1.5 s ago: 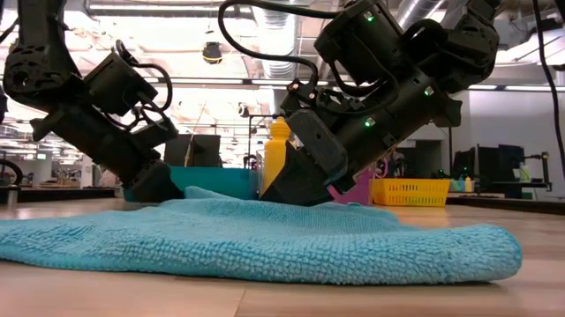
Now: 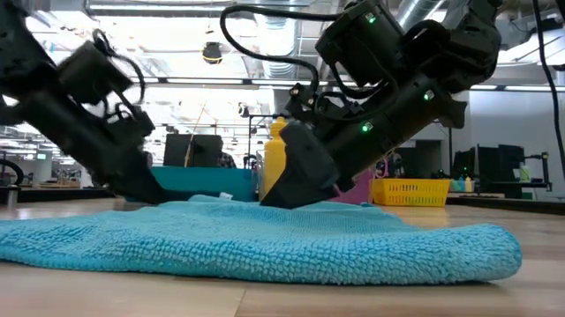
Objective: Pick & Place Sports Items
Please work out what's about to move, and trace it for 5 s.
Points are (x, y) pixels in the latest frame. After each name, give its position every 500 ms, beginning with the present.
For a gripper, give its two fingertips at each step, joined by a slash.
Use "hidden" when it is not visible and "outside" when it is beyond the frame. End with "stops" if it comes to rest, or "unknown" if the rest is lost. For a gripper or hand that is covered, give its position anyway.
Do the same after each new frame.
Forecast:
light blue towel: (243, 240) (241, 240) (240, 241) (240, 244) (247, 252) stops
robot's left gripper: (156, 205)/(163, 203) (138, 117)/(118, 87) (102, 135)/(61, 119) outside outside (203, 138)/(189, 116) (168, 154)/(165, 137) (159, 176)/(169, 169) (154, 197)/(169, 194) (149, 212)/(161, 198) (149, 211)/(165, 195)
robot's right gripper: (260, 212)/(272, 211) (256, 178)/(268, 180) (257, 180)/(268, 181) (257, 183)/(269, 185) (257, 181)/(268, 184) (270, 144)/(283, 149) (333, 151)/(343, 151) (367, 189)/(378, 188) (363, 181)/(374, 182) (363, 181)/(374, 181) (350, 172)/(362, 174)

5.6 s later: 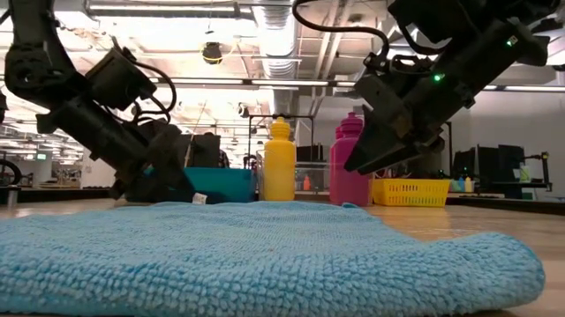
light blue towel: (247, 252) (247, 252) (247, 252) (247, 252) (246, 251) (245, 250) (245, 250) (249, 247) (249, 236) (250, 227) (250, 219)
robot's left gripper: (165, 220)/(180, 212) (164, 221)/(172, 217) (165, 220)/(172, 217) (166, 220)/(170, 217) (166, 220)/(170, 217) (167, 219)/(171, 217) (167, 219)/(171, 217) (171, 215)/(172, 215) (194, 148)/(194, 148) (176, 129)/(176, 129) (154, 91)/(154, 91)
robot's right gripper: (347, 170)/(359, 173) (347, 170)/(359, 173) (347, 169)/(359, 173) (343, 179)/(357, 179) (342, 196)/(355, 195) (338, 215)/(352, 213) (338, 215)/(348, 213) (340, 207)/(341, 207) (306, 169)/(306, 169) (333, 133)/(333, 133) (347, 114)/(347, 114)

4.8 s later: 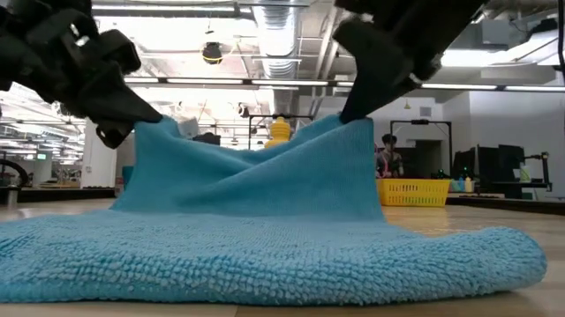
light blue towel: (251, 222) (248, 216) (245, 209) (241, 203) (237, 203) (237, 225) (238, 248) (238, 250) (239, 250) (234, 253) (225, 257)
robot's left gripper: (160, 120)/(160, 120) (127, 66)/(127, 66) (80, 98)/(79, 98) (20, 37)/(19, 36) outside outside (3, 73)/outside (115, 112)/(91, 81) (96, 210)/(92, 190) outside outside
robot's right gripper: (345, 122)/(345, 122) (355, 99)/(355, 99) (361, 103)/(361, 103) (357, 87)/(357, 87) (382, 85)/(382, 85) (404, 73)/(402, 76) (418, 48)/(401, 74) (356, 56)/(354, 70) (337, 65)/(339, 75) (334, 64)/(336, 74) (331, 65)/(334, 75)

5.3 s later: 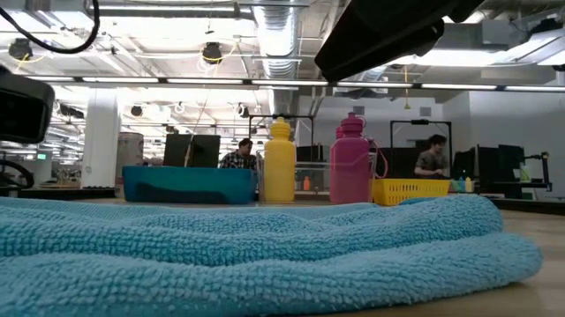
light blue towel: (225, 257) (225, 257) (229, 256) (177, 257) (124, 232) (110, 210) (105, 192) (106, 180) (117, 180) (125, 177) (144, 187)
robot's left gripper: outside outside outside outside (12, 200)/(12, 199) (39, 134)/(39, 134) (58, 117)/(58, 117) (103, 26)/(103, 26) (141, 71)/(141, 71) (158, 87)/(158, 70) (210, 35)/outside
robot's right gripper: (322, 67)/(327, 77) (299, 81)/(308, 86) (296, 84)/(305, 89) (288, 74)/(298, 82) (285, 65)/(296, 75) stops

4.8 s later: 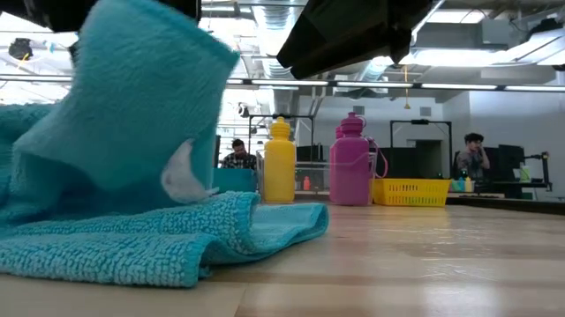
light blue towel: (128, 172) (168, 210) (172, 225) (172, 225) (172, 225) (172, 225) (172, 225) (172, 214) (170, 197) (168, 180) (167, 225)
robot's left gripper: (172, 61)/outside (197, 100)/(181, 7) (210, 90)/(181, 12) (183, 165)/(160, 130) (193, 202)/(171, 184) (191, 213)/(170, 198) (182, 206)/(182, 206) (190, 123)/(190, 122) outside outside outside
robot's right gripper: (283, 64)/(294, 74) (283, 63)/(294, 72) (307, 30)/(320, 35) stops

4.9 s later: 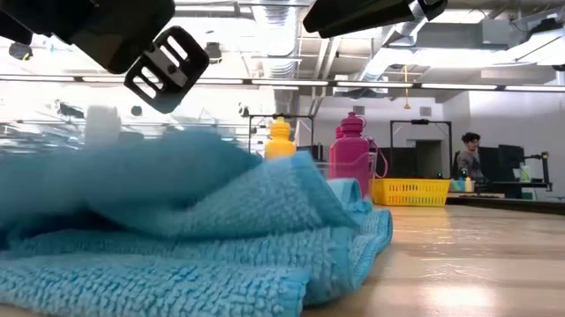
light blue towel: (168, 229) (166, 221) (166, 222) (166, 223) (166, 223) (185, 222) (258, 175) (238, 133) (215, 66) (204, 92) (214, 148)
robot's left gripper: outside (219, 50)/outside (246, 174)/(186, 104) (238, 95)/(189, 25) (120, 192)/(129, 171) (132, 249)/(157, 210) (192, 266)/(194, 258) (221, 84)/(221, 83) (210, 6)/(210, 6) (197, 52)/(197, 52) (212, 125)/(215, 124)
robot's right gripper: (309, 28)/(321, 33) (309, 28)/(321, 33) (309, 28)/(321, 33) (309, 29)/(320, 35) (308, 29)/(320, 35) (306, 32)/(318, 37) (307, 32)/(319, 37) (305, 14)/(318, 22) (306, 13)/(319, 20) (303, 18)/(316, 31) (307, 14)/(319, 31)

